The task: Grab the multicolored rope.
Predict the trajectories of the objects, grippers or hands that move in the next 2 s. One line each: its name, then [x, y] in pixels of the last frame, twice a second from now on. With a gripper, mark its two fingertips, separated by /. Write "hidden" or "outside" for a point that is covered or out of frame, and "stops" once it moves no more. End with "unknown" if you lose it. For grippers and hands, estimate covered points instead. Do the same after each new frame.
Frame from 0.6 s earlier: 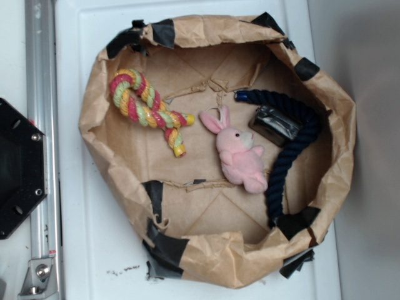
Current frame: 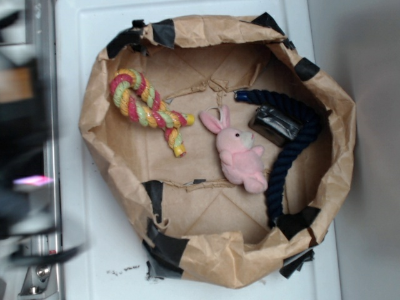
multicolored rope: [148, 107] [148, 107] [150, 104] [155, 96] [169, 80]
robot gripper: outside [188, 142]/[208, 107] [159, 125]/[178, 90] [157, 108]/[173, 81] [170, 91]/[179, 73]

